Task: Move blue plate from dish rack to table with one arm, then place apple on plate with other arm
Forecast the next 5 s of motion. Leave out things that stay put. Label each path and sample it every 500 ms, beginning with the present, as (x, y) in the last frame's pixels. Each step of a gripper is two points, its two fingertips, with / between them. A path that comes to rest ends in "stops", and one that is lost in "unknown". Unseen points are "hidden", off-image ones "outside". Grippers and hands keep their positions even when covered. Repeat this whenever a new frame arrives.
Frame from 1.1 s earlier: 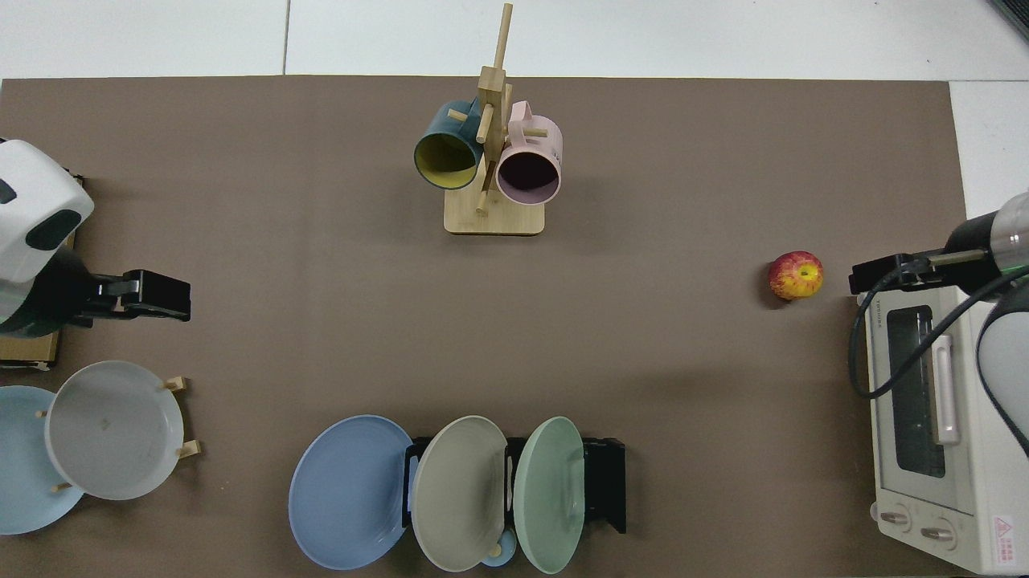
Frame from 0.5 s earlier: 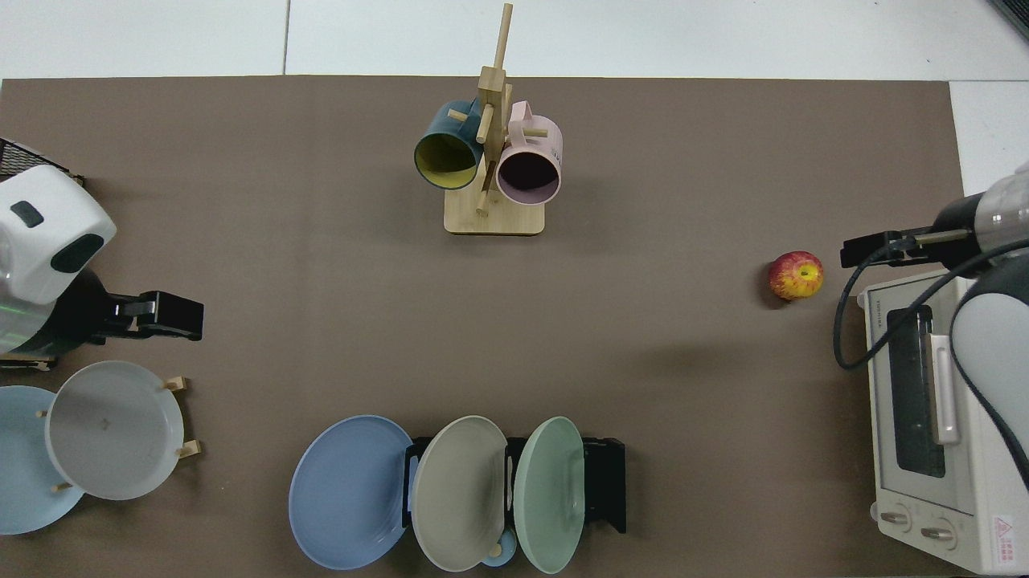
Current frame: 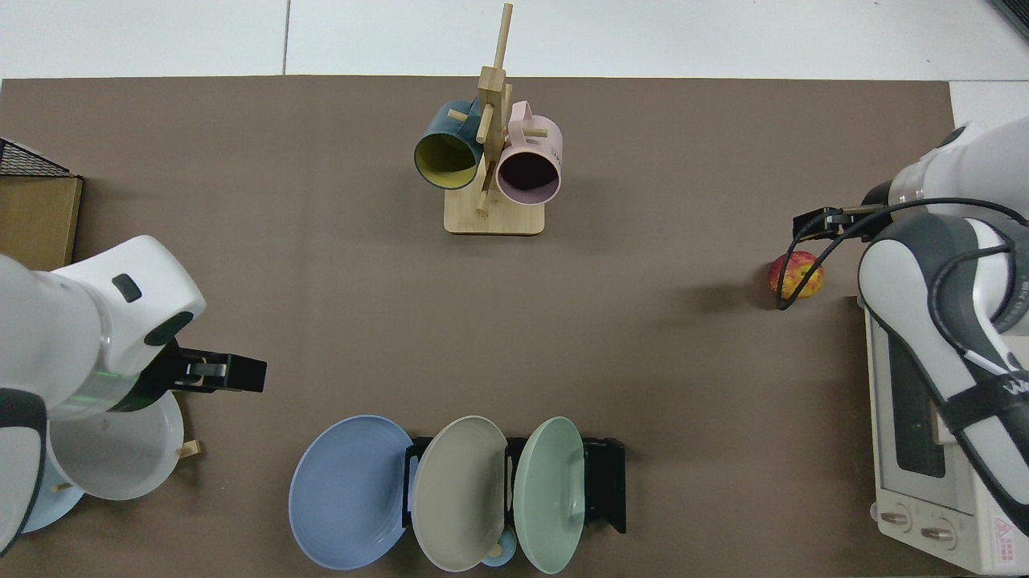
blue plate: (350, 491) (350, 491) (350, 491) (350, 491) (350, 491) (350, 489) (345, 479) (336, 429) (373, 341) (461, 318) (486, 332)
red and yellow apple: (794, 275) (794, 275) (794, 275) (794, 275) (797, 270) (804, 259) (815, 251) (823, 246) (788, 253) (695, 272) (594, 302)
robot's left gripper: (250, 379)/(162, 375) (270, 403)/(184, 396) (292, 413)/(214, 405) (313, 453)/(240, 438) (322, 474)/(256, 455) (300, 468)/(289, 466) (283, 470)/(280, 469) (237, 423)/(234, 423) (294, 329)/(291, 329) (403, 320)/(401, 320) (434, 331)/(419, 331)
robot's right gripper: (863, 235)/(800, 236) (833, 266)/(775, 269) (828, 273)/(772, 278) (818, 275)/(776, 279) (818, 272)/(776, 276) (823, 254)/(780, 255) (826, 249)/(783, 248) (842, 245)/(795, 242) (816, 255)/(765, 246) (710, 283)/(657, 261) (609, 302)/(559, 281)

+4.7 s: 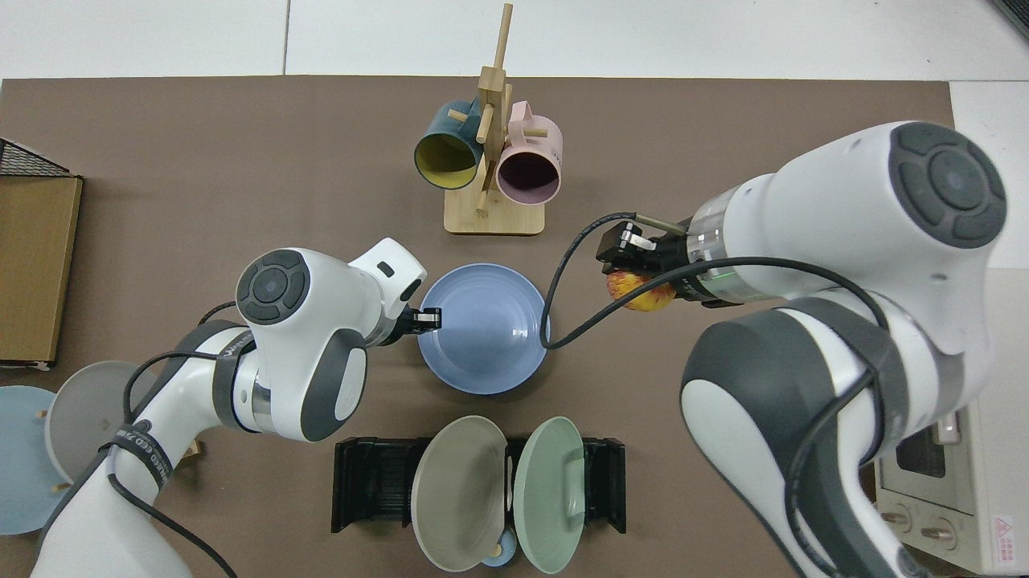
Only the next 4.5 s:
red and yellow apple: (641, 284) (557, 316) (514, 342) (495, 356) stops
robot's left gripper: (423, 328)/(421, 328) (436, 323)/(402, 323) (338, 288)/(273, 270) (289, 285)/(217, 264) (288, 286)/(215, 265) (287, 285)/(214, 264) (284, 282)/(209, 264) (233, 271)/(148, 259) (181, 282)/(88, 284) unknown
robot's right gripper: (660, 291)/(607, 268) (581, 319)/(534, 302) (523, 350)/(479, 338) (521, 361)/(474, 349) (545, 322)/(486, 307) (743, 253)/(675, 250) (970, 248)/(886, 253) (1007, 250)/(916, 256) (1004, 251)/(913, 258) unknown

